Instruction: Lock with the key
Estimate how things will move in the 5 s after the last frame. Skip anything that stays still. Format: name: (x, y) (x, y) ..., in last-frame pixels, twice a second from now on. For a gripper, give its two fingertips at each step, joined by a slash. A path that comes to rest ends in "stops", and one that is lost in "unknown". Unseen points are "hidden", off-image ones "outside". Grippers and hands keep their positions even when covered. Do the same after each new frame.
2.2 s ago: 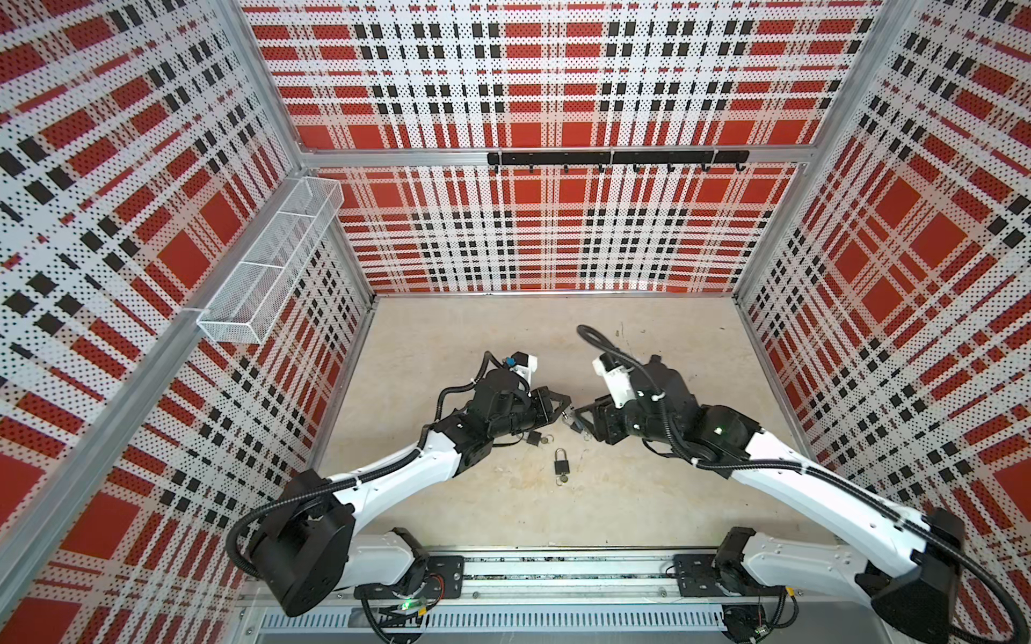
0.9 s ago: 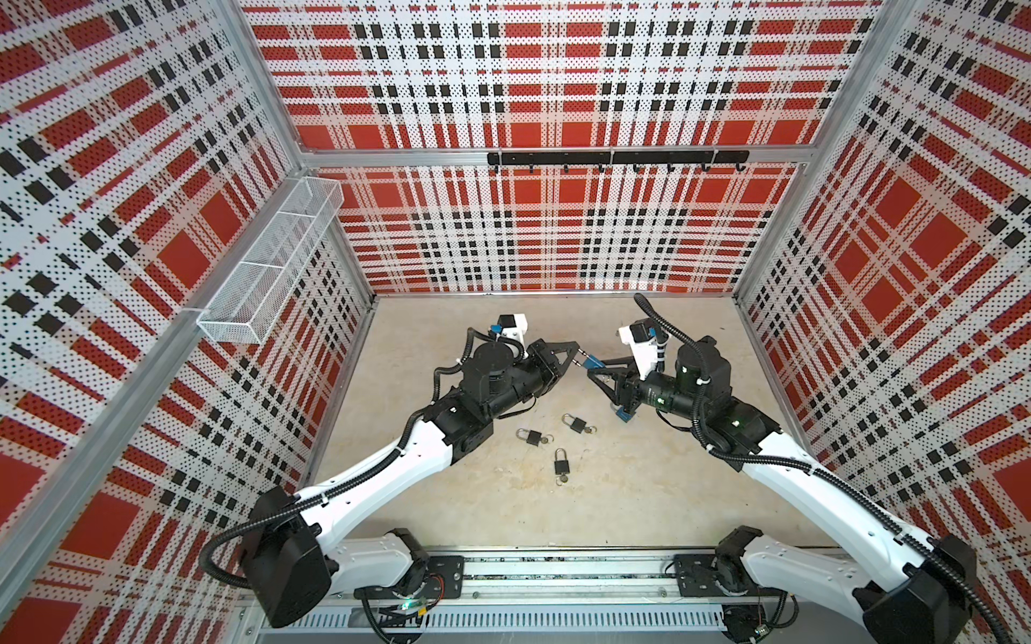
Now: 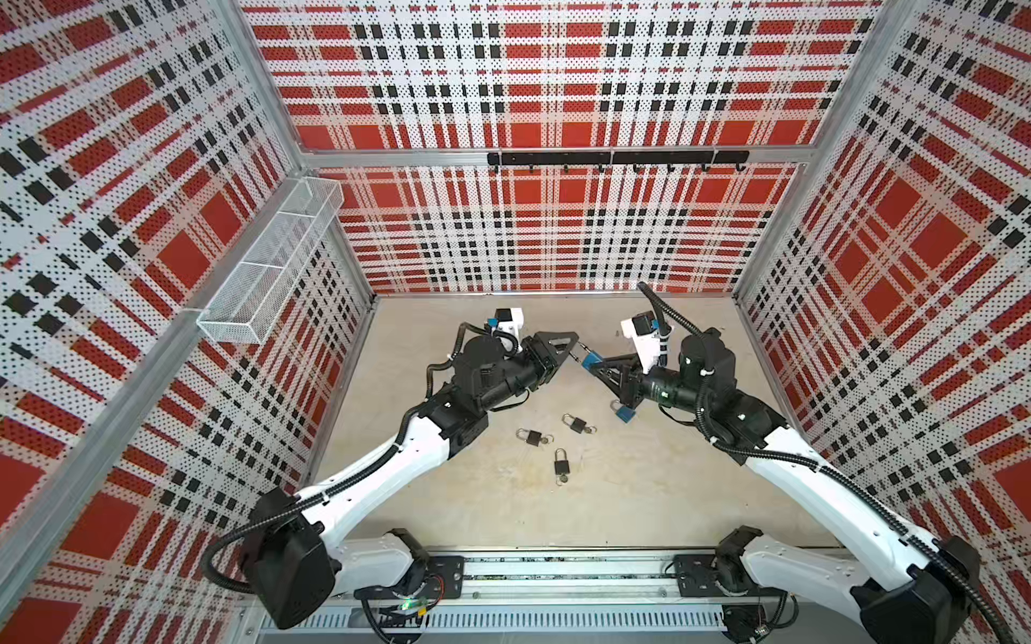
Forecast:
blue padlock: (588, 356) (583, 370) stops
small silver key: (603, 369) (601, 383) stops
robot's left gripper: (569, 346)/(576, 336) (554, 339)/(561, 335) (562, 358)/(567, 357) (562, 362)/(567, 361) (567, 363)/(570, 363) stops

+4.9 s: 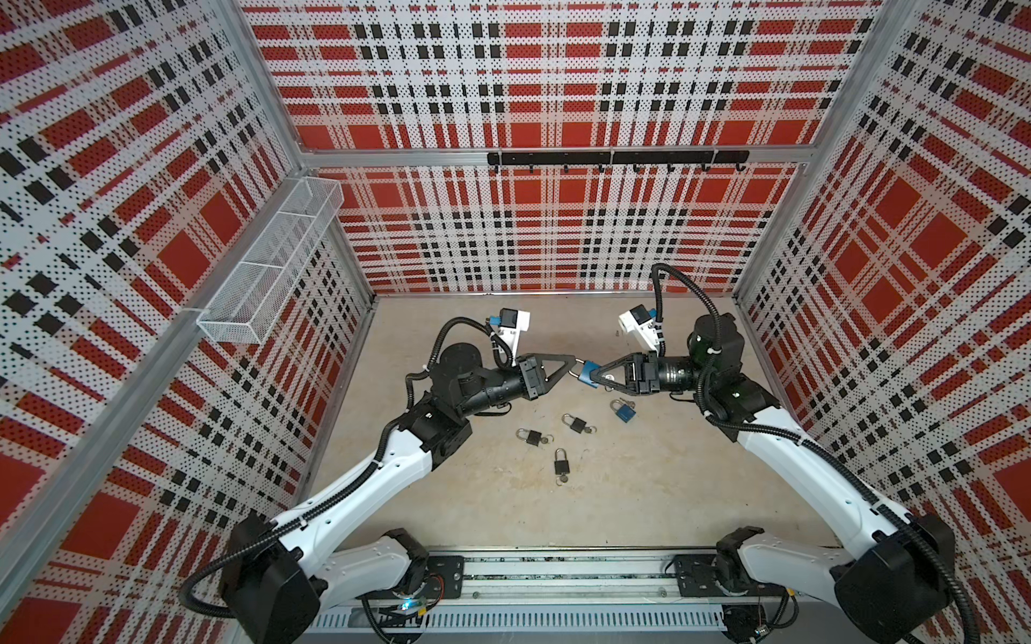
blue padlock: (586, 372) (580, 378) (578, 377) (574, 370) (571, 364) (570, 361) (565, 361) (547, 358) (580, 412) (610, 450) (623, 464)
small silver key: (604, 382) (598, 388) (598, 385) (593, 378) (592, 370) (591, 366) (589, 367) (596, 371) (629, 405) (649, 436) (659, 450)
robot's left gripper: (576, 364)/(577, 364) (575, 375)/(577, 374) (574, 375)/(575, 374) (568, 368)/(568, 368) (561, 358)/(562, 358) (561, 358)/(562, 357) (557, 357)/(558, 357) (535, 350)/(535, 350) (575, 410)/(576, 410) (612, 446)/(613, 446) (622, 460)/(623, 460)
robot's right gripper: (589, 376)/(589, 377) (586, 383)/(586, 383) (586, 381)/(586, 381) (585, 376)/(586, 376) (591, 370)/(593, 370) (590, 366)/(591, 366) (590, 367)/(590, 367) (601, 370)/(602, 370) (636, 405)/(636, 405) (655, 439)/(655, 439) (664, 453)/(665, 453)

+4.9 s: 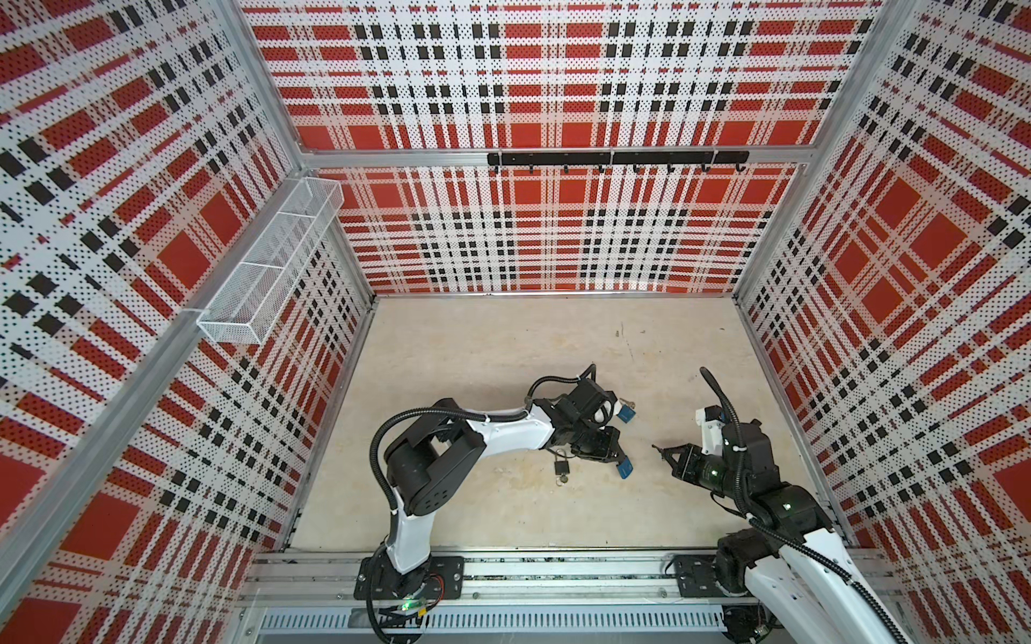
small silver key: (659, 449) (659, 452) (658, 452) (656, 452) (651, 454) (645, 458) (640, 460) stops
robot's left gripper: (622, 457)/(623, 458) (626, 462)/(628, 462) (617, 464)/(625, 465) (618, 459)/(627, 461) (613, 452)/(622, 453) (589, 425)/(599, 425) (579, 414)/(588, 414) (579, 412)/(588, 412) (571, 412)/(581, 412) (527, 403)/(537, 401) (505, 410)/(516, 407)
robot's right gripper: (664, 452)/(664, 452) (664, 455)/(665, 455) (664, 456)/(664, 456) (662, 456)/(662, 456) (657, 454)/(657, 454) (650, 460)/(651, 460) (644, 461)/(644, 461) (639, 460)/(642, 462) (643, 451)/(651, 454) (606, 423)/(618, 422) (578, 417)/(591, 413)

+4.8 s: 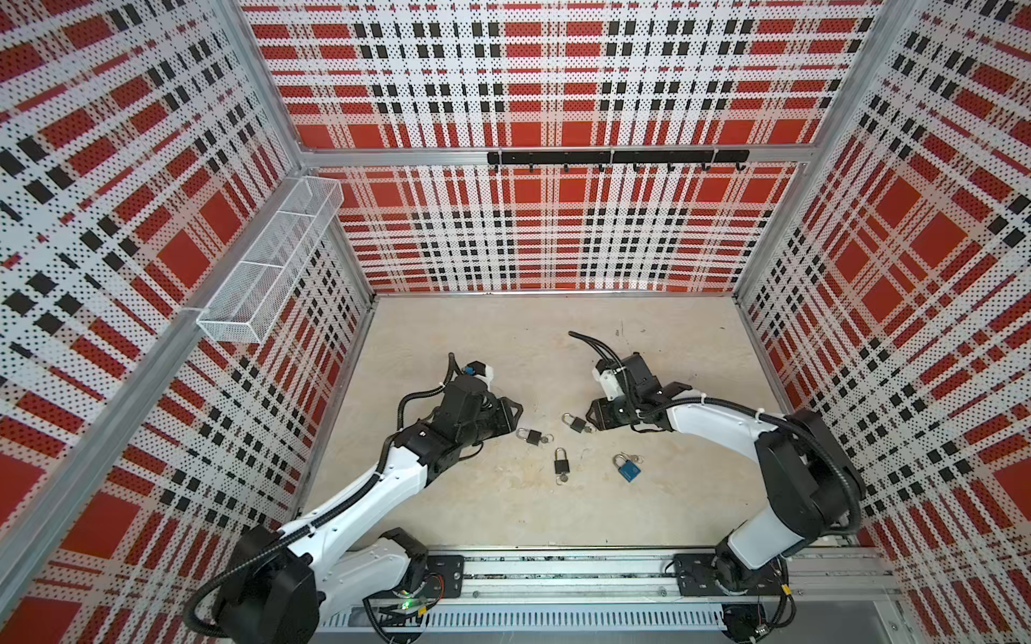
robot's left gripper: (511, 411)/(521, 409) (505, 411)/(515, 408) (505, 412)/(515, 409) (505, 411)/(516, 408) (502, 413)/(512, 409) (501, 412)/(511, 409) (509, 414)/(519, 411) (541, 409)/(550, 407) (552, 404)/(561, 402) (560, 405)/(568, 403) (564, 406)/(570, 404)
robot's right gripper: (588, 418)/(601, 415) (574, 423)/(588, 418) (568, 429)/(582, 423) (571, 433)/(585, 424) (571, 427)/(583, 420) (572, 426)/(581, 421) (574, 415)/(583, 410) stops

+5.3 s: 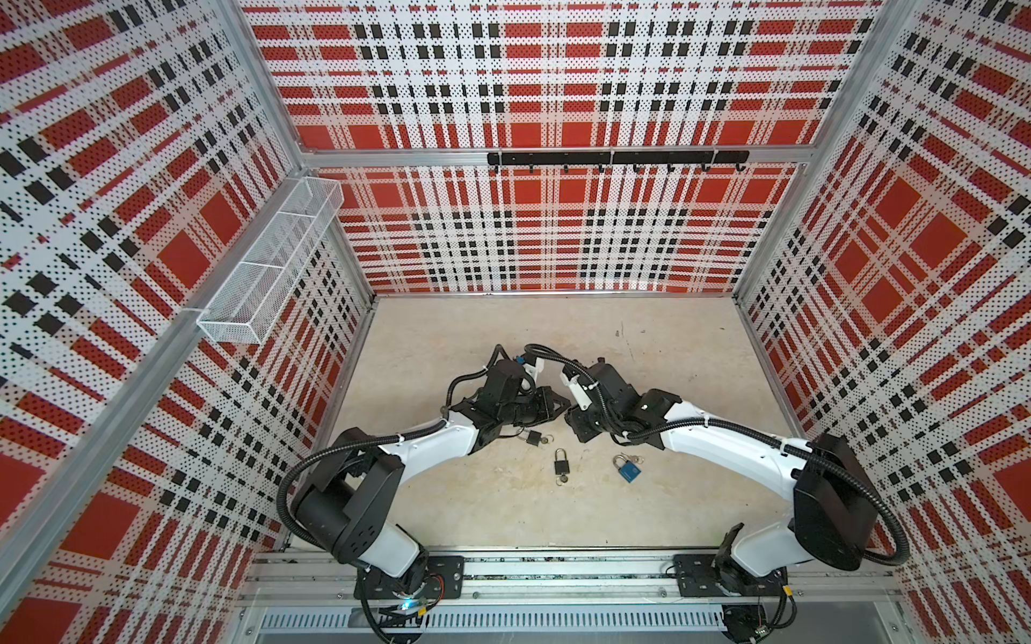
small black padlock with key: (570, 411) (572, 399) (583, 348) (591, 351) (590, 351) (590, 351) (590, 353) (589, 353) (583, 354) (584, 373) (584, 382)
robot's left gripper: (567, 405)/(569, 404) (567, 394)/(568, 394) (573, 341)/(574, 340) (581, 344)/(581, 343) (579, 345)/(580, 344) (580, 346)/(580, 345) (581, 348)/(582, 347) (581, 348)/(582, 347) (570, 349)/(574, 343) (565, 369)/(570, 367) (567, 376)/(569, 376)
robot's right gripper: (567, 419)/(576, 413) (563, 408)/(581, 399) (594, 369)/(607, 363) (594, 367)/(605, 359) (592, 365)/(603, 356) (591, 359)/(598, 353) (590, 358)/(595, 353) (590, 356)/(593, 354) (588, 362)/(591, 360) (585, 381)/(586, 379) (585, 386)/(586, 385)

